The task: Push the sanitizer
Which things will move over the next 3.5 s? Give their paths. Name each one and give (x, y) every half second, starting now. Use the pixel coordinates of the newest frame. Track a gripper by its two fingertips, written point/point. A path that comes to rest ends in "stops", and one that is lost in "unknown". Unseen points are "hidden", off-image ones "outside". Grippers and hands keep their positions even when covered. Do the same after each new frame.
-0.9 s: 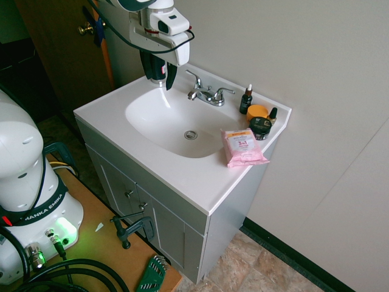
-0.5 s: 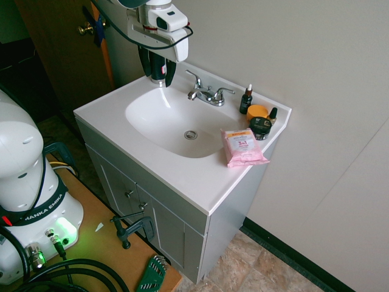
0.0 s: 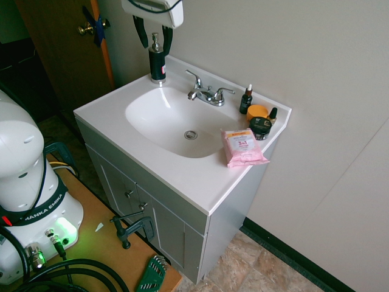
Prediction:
gripper: (167, 48)/(148, 41) (165, 23)/(147, 17) (160, 20)/(150, 17) (157, 29)/(154, 28) (155, 32)/(155, 32) (155, 35)/(155, 35) (166, 24)/(166, 24) (172, 40)/(169, 39)

